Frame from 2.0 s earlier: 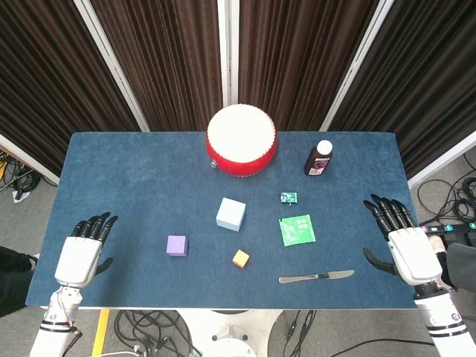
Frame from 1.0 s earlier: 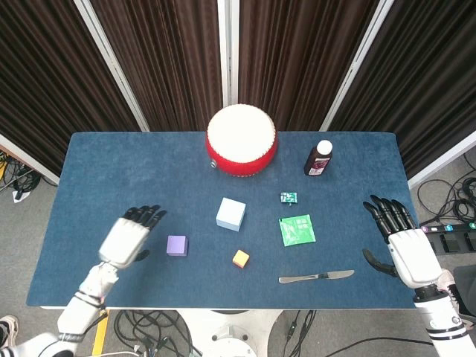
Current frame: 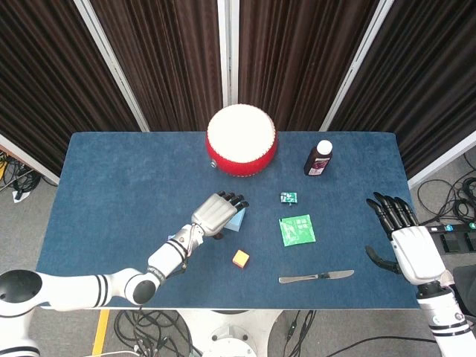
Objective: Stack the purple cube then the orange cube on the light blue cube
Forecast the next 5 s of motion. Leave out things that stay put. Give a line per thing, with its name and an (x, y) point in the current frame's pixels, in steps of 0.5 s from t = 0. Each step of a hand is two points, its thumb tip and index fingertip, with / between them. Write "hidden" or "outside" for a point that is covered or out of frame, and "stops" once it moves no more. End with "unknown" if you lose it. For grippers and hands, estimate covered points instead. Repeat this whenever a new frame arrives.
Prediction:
light blue cube: (231, 214) (231, 214) (231, 214) (231, 214) (230, 213) (228, 210) (213, 205) (206, 202) stops
left robot hand: (222, 236)/(248, 204) (226, 234)/(251, 205) (224, 231)/(249, 201) (223, 230)/(246, 200) (224, 227)/(243, 199) (223, 223)/(240, 196) (211, 216)/(224, 187) (205, 213)/(215, 184) (202, 216)/(213, 186) (197, 210)/(208, 173) (152, 234)/(155, 196)

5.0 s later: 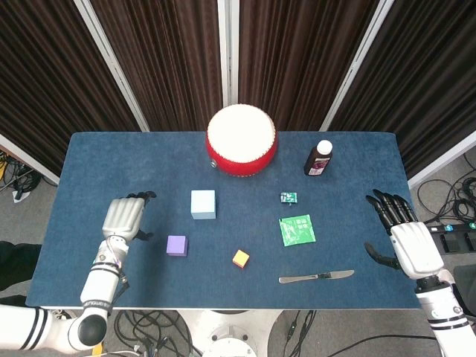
purple cube: (177, 245) (177, 245) (177, 245) (177, 245) (177, 245) (177, 245) (176, 244) (169, 234) (176, 209) (202, 207) (212, 202)
left robot hand: (152, 234)/(155, 196) (158, 260)/(170, 224) (167, 258)/(178, 231) (168, 258)/(182, 231) (168, 257)/(182, 231) (170, 256)/(183, 232) (174, 253)/(182, 230) (167, 244)/(175, 219) (176, 219)/(179, 193) (202, 215)/(209, 190) (211, 211)/(221, 187)

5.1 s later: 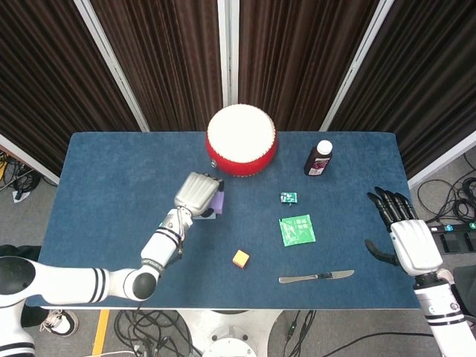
purple cube: (213, 202) (207, 200) (204, 199) (204, 199) (201, 197) stops
left robot hand: (212, 210)/(222, 187) (207, 209)/(216, 185) (204, 207)/(213, 184) (204, 207)/(213, 184) (201, 206)/(210, 183) (199, 206)/(208, 183) (198, 206)/(210, 176) (198, 205)/(214, 165) (178, 219)/(186, 181) (182, 266)/(199, 238) (199, 266)/(220, 242)

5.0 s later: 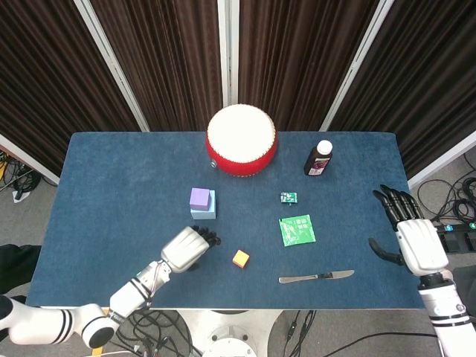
orange cube: (240, 259) (240, 259) (240, 259) (240, 259) (240, 259) (240, 259) (240, 259) (240, 259) (234, 250) (220, 226) (214, 204)
left robot hand: (199, 266)/(220, 242) (210, 267)/(234, 248) (223, 271)/(248, 257) (233, 268)/(257, 263) (238, 266)/(263, 260) (238, 266)/(263, 260) (236, 264)/(261, 258) (234, 263)/(257, 258) (229, 254)/(250, 247) (217, 234)/(234, 220) (212, 212)/(225, 195)
right robot hand: (370, 239)/(373, 191) (380, 234)/(389, 185) (388, 231)/(402, 181) (393, 228)/(411, 178) (399, 228)/(417, 177) (398, 228)/(417, 177) (397, 227)/(416, 176) (397, 226)/(416, 176) (396, 226)/(414, 176) (393, 227)/(409, 178) (390, 228)/(406, 178)

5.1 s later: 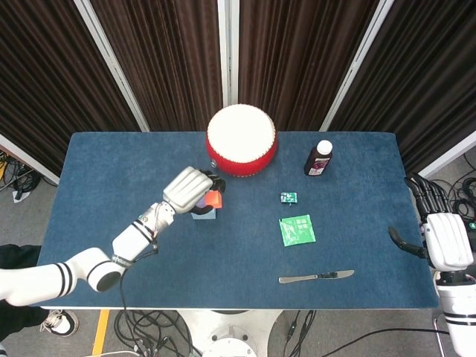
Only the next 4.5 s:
orange cube: (213, 199) (206, 197) (203, 197) stops
left robot hand: (212, 208)/(223, 190) (205, 205)/(218, 187) (202, 206)/(218, 190) (199, 204)/(216, 188) (200, 203)/(216, 187) (199, 202)/(215, 186) (198, 201)/(216, 185) (196, 199)/(218, 177) (165, 187)/(180, 155) (118, 205)/(120, 169)
right robot hand: (390, 228)/(405, 178) (389, 228)/(404, 178) (388, 228)/(402, 179) (386, 228)/(400, 179) (386, 227)/(399, 178) (386, 227)/(399, 179) (385, 228)/(398, 179) (385, 228)/(397, 180) (383, 231)/(394, 182) (378, 234)/(387, 186)

